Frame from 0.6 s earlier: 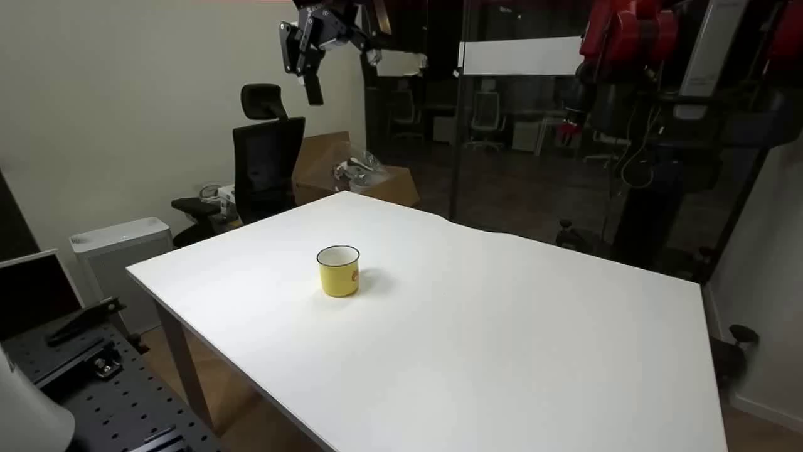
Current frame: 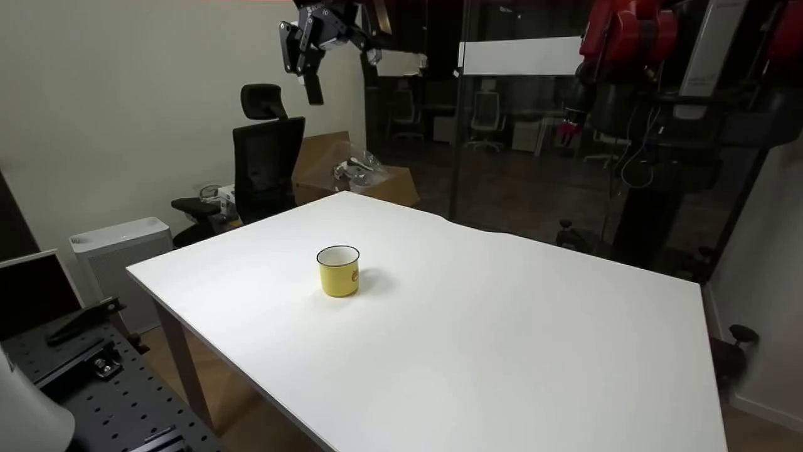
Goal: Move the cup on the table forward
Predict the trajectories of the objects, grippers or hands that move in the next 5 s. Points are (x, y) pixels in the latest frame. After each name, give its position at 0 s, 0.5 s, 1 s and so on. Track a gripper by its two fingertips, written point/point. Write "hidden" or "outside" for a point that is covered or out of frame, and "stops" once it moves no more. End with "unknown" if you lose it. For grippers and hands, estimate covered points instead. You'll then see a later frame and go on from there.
gripper: (372, 90)/(321, 105) (372, 90)/(321, 105) (386, 107)/(334, 113) (387, 115)/(335, 120) (370, 173)/(325, 168) (387, 203)/(346, 199) (400, 218)/(363, 219) (397, 233)/(362, 234) (371, 244)/(335, 245) (366, 244)/(330, 247) (376, 249)/(340, 252)

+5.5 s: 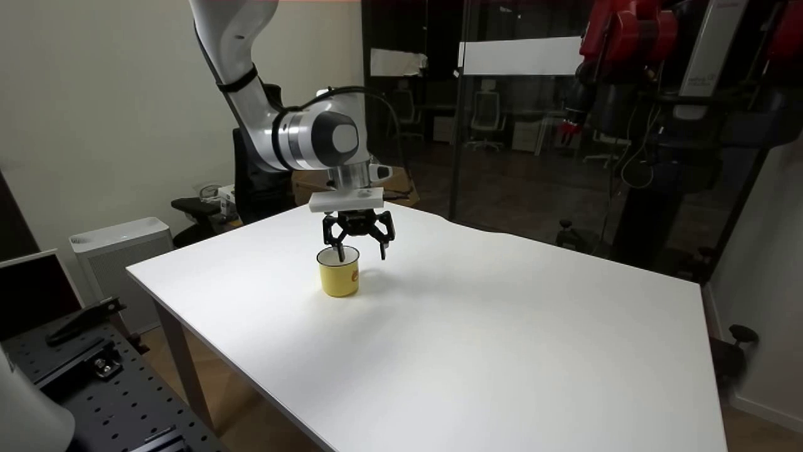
yellow mug: (339, 271) (339, 271) (340, 270) (342, 267) (343, 266) (349, 264) (384, 254) (403, 250) (410, 248) stops
gripper: (382, 257)/(345, 259) (384, 258)/(347, 260) (381, 262)/(359, 264) (366, 261)/(362, 262) (365, 261)/(360, 261) (370, 259)/(365, 259) (404, 250)/(400, 249) (423, 249)/(419, 248) (430, 247)/(424, 245) (441, 243)/(419, 238) (445, 219)/(414, 214)

